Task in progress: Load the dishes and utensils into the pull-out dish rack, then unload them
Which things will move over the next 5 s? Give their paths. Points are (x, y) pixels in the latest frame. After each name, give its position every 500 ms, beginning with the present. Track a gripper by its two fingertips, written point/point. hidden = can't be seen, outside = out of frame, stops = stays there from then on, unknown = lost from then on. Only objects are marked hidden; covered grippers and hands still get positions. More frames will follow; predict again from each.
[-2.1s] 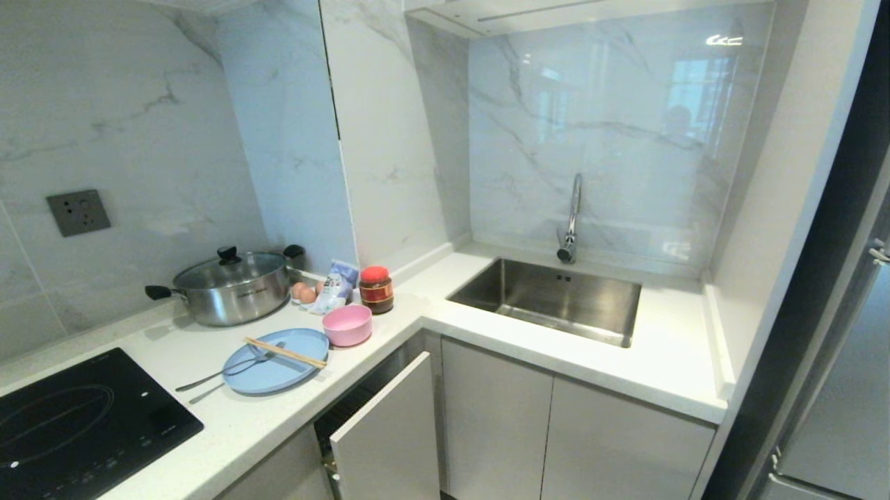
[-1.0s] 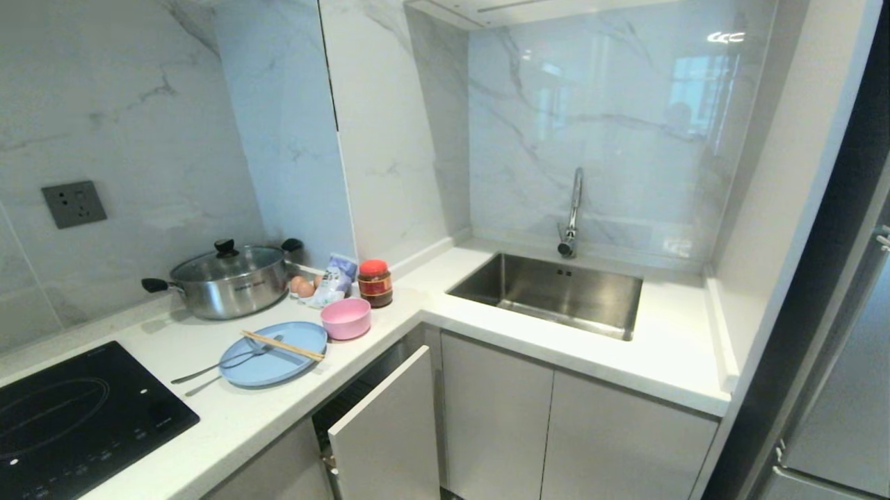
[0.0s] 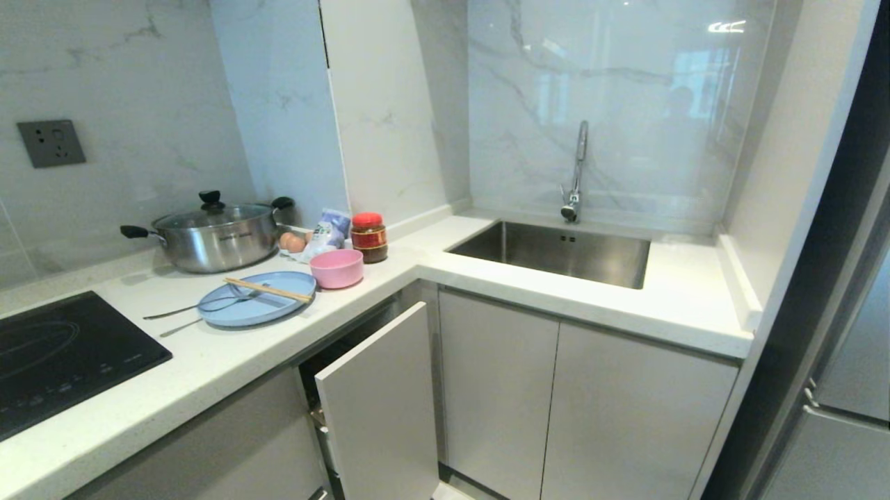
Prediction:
pull-out dish rack drawer: (374, 410) (369, 397) stops
wooden chopstick: (268, 289) (262, 260) (259, 249) (259, 249) (259, 249) (259, 249) (259, 249) (259, 249) hidden hidden hidden
wooden chopstick: (266, 290) (259, 261) (257, 250) (257, 250) (257, 250) (257, 250) (257, 250) (257, 250) hidden hidden hidden
robot's left gripper: outside outside outside outside outside outside outside (273, 192)/(274, 192) (331, 248)/(332, 248) (347, 272)/(348, 272) (352, 288)/(352, 288)

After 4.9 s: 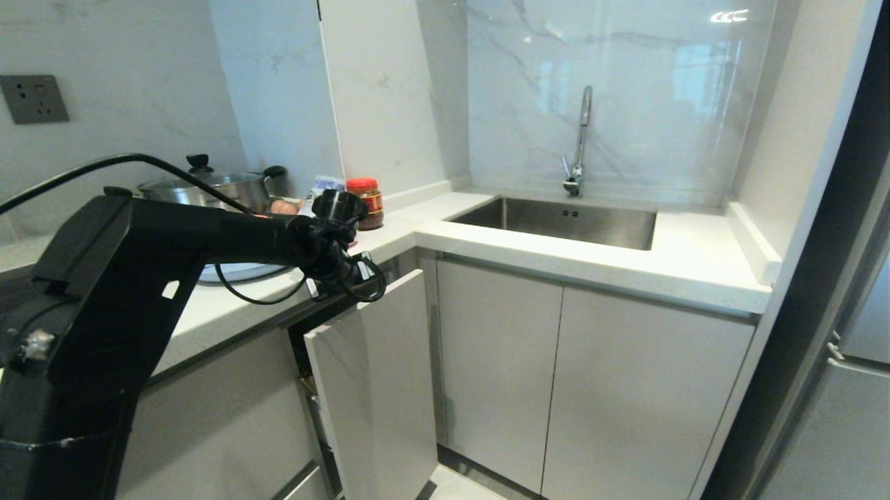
pull-out dish rack drawer: (367, 390) (370, 391) (375, 393) (391, 397) (409, 403) (425, 409) (434, 412) stops
robot's left gripper: (351, 286)/(352, 286) (356, 299)/(356, 299) (364, 309)/(365, 308) (391, 327)/(392, 326) (426, 353)/(427, 353) (462, 381)/(463, 381) (488, 403)/(489, 403) (489, 404)/(490, 404) (467, 364)/(468, 364) (413, 271)/(414, 271) (225, 137)/(227, 136)

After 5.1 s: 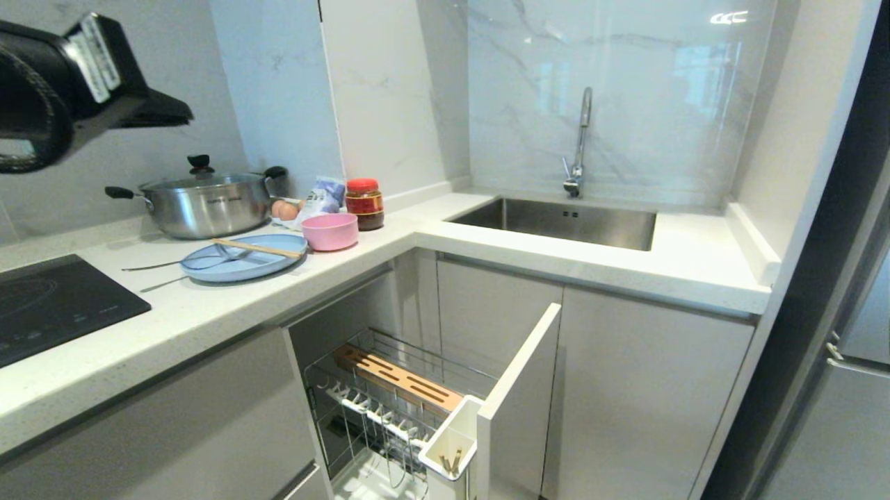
robot's left gripper: (195, 120)/(197, 120) outside outside (42, 92)/(44, 91) (157, 166)/(159, 166) (200, 203)/(201, 202) (208, 228)/(228, 219) (205, 242)/(253, 221) (213, 254)/(269, 230) (219, 262)/(277, 237) (219, 264)/(278, 239)

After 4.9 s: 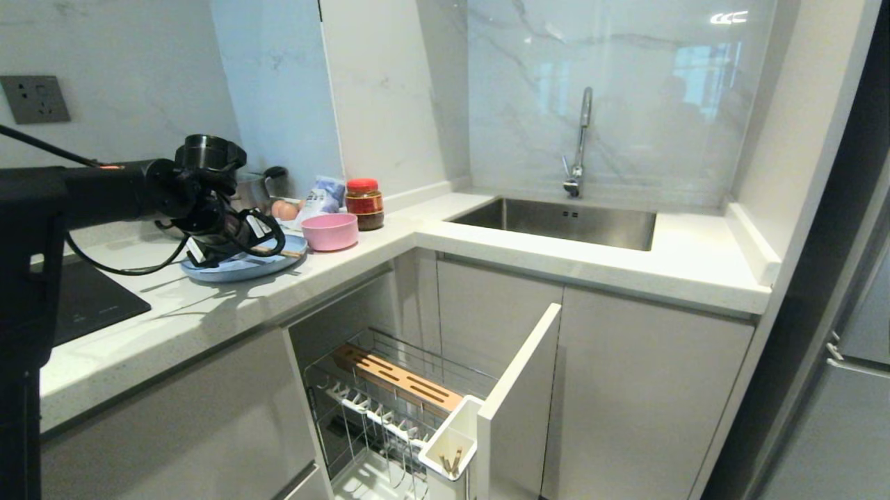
wooden chopstick: (259, 249) (259, 249) (259, 249) (259, 249) (259, 249) (259, 249) (259, 249) (259, 249) (257, 247) (254, 244) (238, 233)
wooden chopstick: (257, 250) (257, 250) (257, 250) (257, 250) (257, 250) (257, 250) (257, 250) (257, 250) (255, 248) (252, 246) (235, 235)
robot's left gripper: (219, 264)/(278, 239) (225, 262)/(273, 242) (249, 253)/(251, 252) (248, 251)/(249, 251) (211, 214)/(212, 214) (88, 115)/(89, 114) outside outside outside outside outside

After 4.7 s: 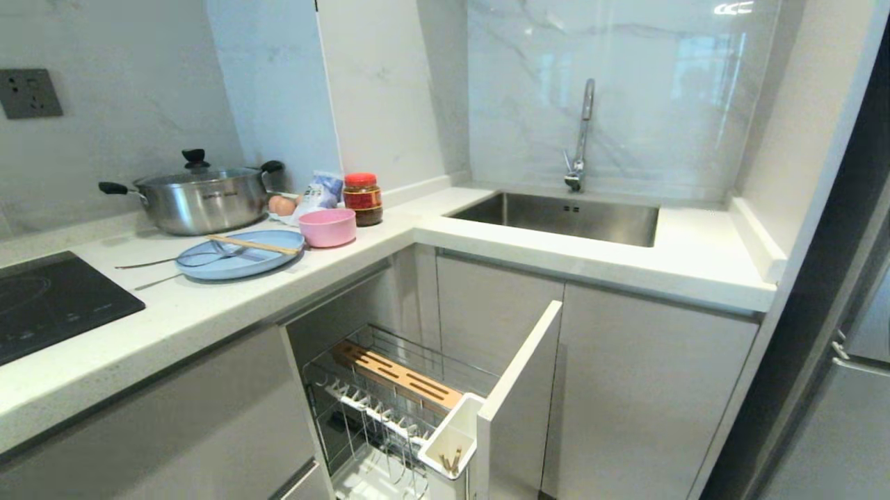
pull-out dish rack drawer: (434, 410) (432, 403) (430, 396) (428, 386) (424, 379) stops
wooden chopstick: (253, 243) (225, 224) (193, 204) (150, 184) (107, 169) (78, 158) stops
wooden chopstick: (250, 244) (221, 226) (188, 207) (144, 187) (100, 172) (71, 162) stops
robot's left gripper: outside outside outside outside outside outside outside outside outside (18, 121)/(30, 115) (8, 167)/(89, 132)

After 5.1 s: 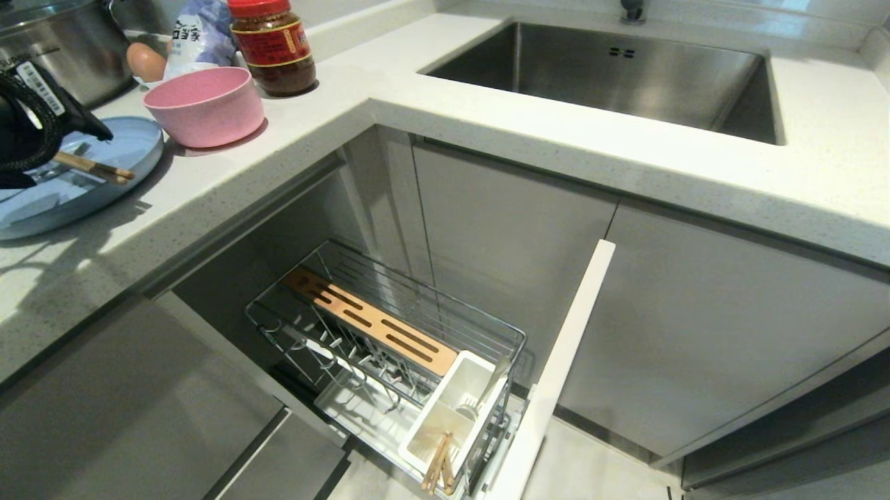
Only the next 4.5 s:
wooden chopstick: (75, 157) (75, 157) (76, 157) (80, 155) (77, 153) hidden hidden (63, 44) (179, 242) (275, 388)
robot's left gripper: (13, 174)/(103, 137) (29, 190)/(134, 148) (38, 194)/(143, 153) (75, 185)/(117, 168) (85, 177)/(94, 174) outside/(4, 118) outside outside (153, 321)/(158, 323) (209, 453)/(212, 462)

